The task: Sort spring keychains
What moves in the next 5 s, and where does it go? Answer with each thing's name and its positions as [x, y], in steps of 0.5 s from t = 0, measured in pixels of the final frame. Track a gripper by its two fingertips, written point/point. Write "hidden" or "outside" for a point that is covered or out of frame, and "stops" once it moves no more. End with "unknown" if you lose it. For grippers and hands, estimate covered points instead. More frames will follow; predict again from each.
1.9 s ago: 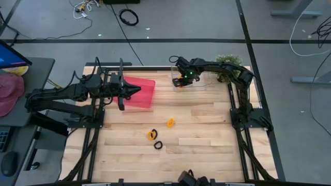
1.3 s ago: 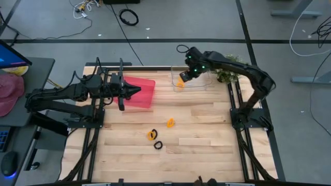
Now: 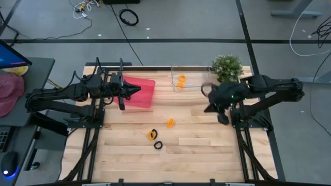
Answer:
robot's left gripper: [141, 88]/[141, 88] [141, 87]/[141, 88] [141, 87]/[141, 88] [141, 85]/[141, 85] [148, 99]/[148, 99] [147, 120]/[147, 120] [143, 122]/[143, 122] [147, 131]/[147, 133] [150, 136]/[147, 143] [151, 138]/[148, 145] [151, 137]/[150, 143]
robot's right gripper: [205, 112]/[205, 112] [204, 112]/[203, 112] [199, 109]/[199, 108] [183, 97]/[183, 96] stops

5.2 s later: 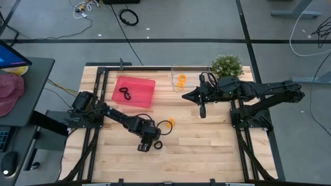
orange spring keychain: hidden hidden hidden hidden [147, 98] [149, 92] [158, 95] [167, 98] [170, 97] [171, 94] [172, 93]
robot's left gripper: [151, 138]/[150, 141] [150, 138]/[150, 139] [149, 130]/[149, 131] [147, 116]/[147, 117] [148, 100]/[148, 100] [150, 101]/[149, 102] [157, 100]/[157, 100] [169, 103]/[168, 104] [171, 102]/[171, 102] [172, 98]/[172, 99] [173, 96]/[171, 103]
robot's right gripper: [182, 97]/[182, 97] [182, 97]/[182, 97] [182, 97]/[182, 97] [182, 97]/[182, 96] [182, 96]/[182, 95] [181, 93]/[181, 92] [178, 95]/[176, 89] [172, 97]/[169, 89] [170, 97]/[168, 91] [169, 94]/[169, 93] [169, 91]/[169, 90]

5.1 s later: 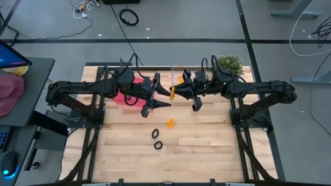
orange spring keychain: [172, 93] [182, 94] [191, 87] [194, 75] [193, 60] [199, 50] hidden hidden hidden hidden hidden
robot's left gripper: [173, 96]/[171, 105] [162, 82]/[161, 91] [152, 74]/[152, 83] [153, 75]/[153, 84] [153, 77]/[153, 86] [153, 77]/[153, 86] [154, 78]/[154, 87] [158, 82]/[159, 91] stops
robot's right gripper: [171, 90]/[170, 90] [178, 92]/[178, 91] [197, 86]/[197, 85] [188, 71]/[189, 71] [194, 62]/[194, 62] [208, 33]/[209, 33] [202, 34]/[203, 34] [197, 53]/[197, 53] [195, 67]/[195, 67] [193, 77]/[193, 77] [192, 82]/[192, 81]

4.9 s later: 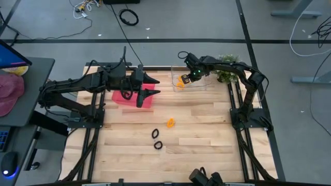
robot's left gripper: [159, 83]/[160, 91] [159, 83]/[160, 91] [159, 83]/[160, 91] [159, 83]/[160, 91] [159, 83]/[160, 91] [159, 83]/[160, 91] [159, 83]/[160, 91] [160, 82]/[160, 91] [161, 82]/[160, 91] [159, 89]/[159, 91] [151, 89]/[151, 89]
robot's right gripper: [191, 81]/[191, 81] [193, 83]/[193, 83] [193, 85]/[193, 85] [191, 85]/[195, 84] [191, 82]/[196, 81] [193, 69]/[196, 68] [198, 73]/[198, 73] [198, 89]/[198, 89] [199, 92]/[199, 92] [196, 91]/[196, 91] [170, 92]/[170, 92]

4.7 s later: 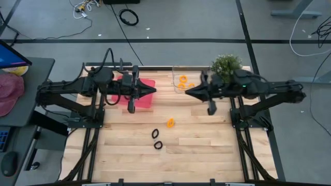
robot's left gripper: [156, 90]/[156, 91] [148, 88]/[148, 88] [144, 91]/[144, 92] [143, 94]/[143, 94] [144, 96]/[144, 97] [141, 105]/[141, 105] [140, 104]/[140, 104] [140, 103]/[140, 103] stops
robot's right gripper: [186, 93]/[186, 93] [164, 93]/[164, 93] [166, 99]/[166, 98] [170, 114]/[171, 109] [172, 120]/[172, 114] [172, 122]/[172, 116] [173, 122]/[174, 117] [176, 123]/[176, 118] stops

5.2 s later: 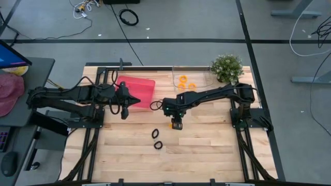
orange spring keychain: [173, 125] hidden [172, 123] [174, 123] [175, 117] [176, 111] [172, 100] [185, 94] [203, 87] [206, 82] [195, 74]
robot's left gripper: [140, 101]/[140, 101] [140, 101]/[140, 101] [140, 101]/[140, 101] [140, 101]/[140, 101] [140, 101]/[140, 101] [141, 100]/[141, 100] [144, 94]/[144, 94] [144, 91]/[144, 91] [153, 93]/[153, 93] [156, 90]/[156, 91] [156, 87]/[156, 87]
robot's right gripper: [174, 123]/[174, 118] [174, 125]/[174, 118] [175, 124]/[175, 120] [175, 122]/[175, 122] [177, 118]/[177, 118] [176, 109]/[176, 109] [169, 97]/[169, 97] [184, 92]/[184, 92] [206, 83]/[206, 83] [208, 85]/[208, 85] [193, 78]/[193, 78]

